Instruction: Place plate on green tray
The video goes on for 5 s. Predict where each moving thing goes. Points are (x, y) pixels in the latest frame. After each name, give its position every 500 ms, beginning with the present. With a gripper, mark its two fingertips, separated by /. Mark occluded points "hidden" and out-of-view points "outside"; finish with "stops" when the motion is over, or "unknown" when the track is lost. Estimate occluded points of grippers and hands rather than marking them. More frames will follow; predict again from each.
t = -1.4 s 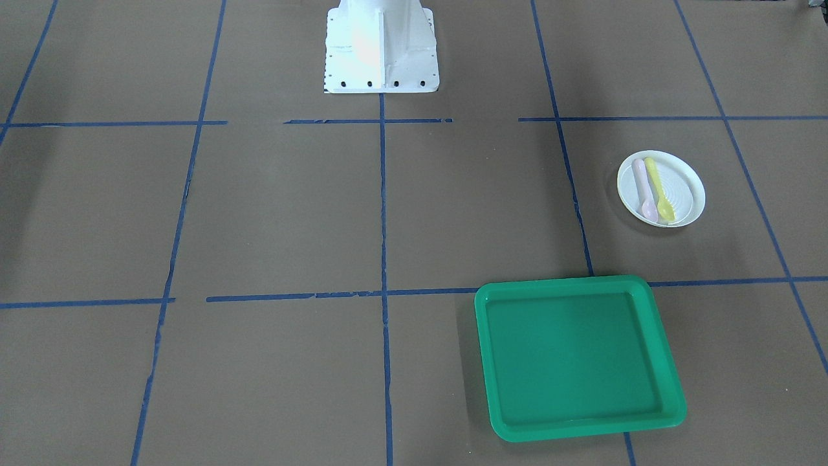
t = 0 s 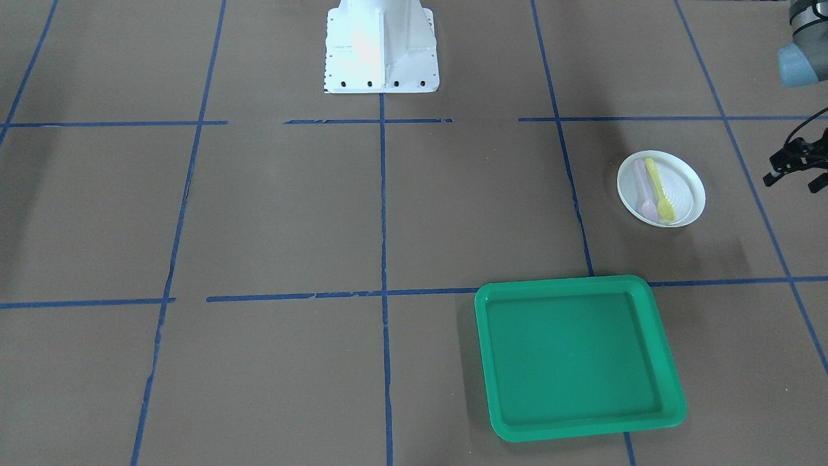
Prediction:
white round plate: (661, 189) (661, 189) (659, 189) (653, 190) (645, 194) (622, 223) (599, 261) (578, 336) (571, 345) stops
yellow plastic spoon: (660, 192) (660, 192) (659, 192) (657, 194) (652, 199) (631, 227) (609, 265) (588, 339) (580, 348) stops
pink plastic spoon: (646, 192) (646, 192) (644, 193) (640, 195) (634, 202) (610, 230) (587, 268) (566, 344) (559, 353) stops
robot's left gripper: (811, 190)/(768, 184) (751, 200)/(712, 197) (724, 200)/(687, 197) (701, 202)/(690, 201) (684, 192)/(683, 191) (674, 198)/(673, 198) (643, 269)/(642, 269) (625, 340)/(624, 340) (618, 348)/(616, 348) (640, 345)/(610, 342) (715, 289)/(668, 290)

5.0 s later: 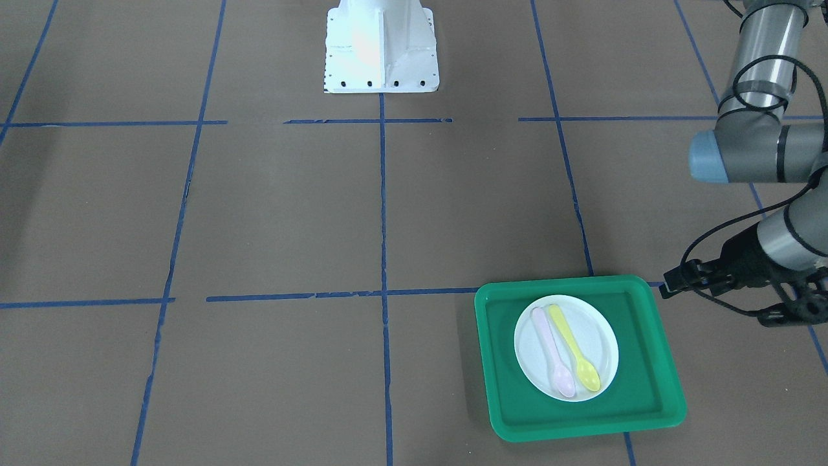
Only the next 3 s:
robot's left gripper: (712, 291)/(665, 293) outside/(790, 199) outside outside outside stops

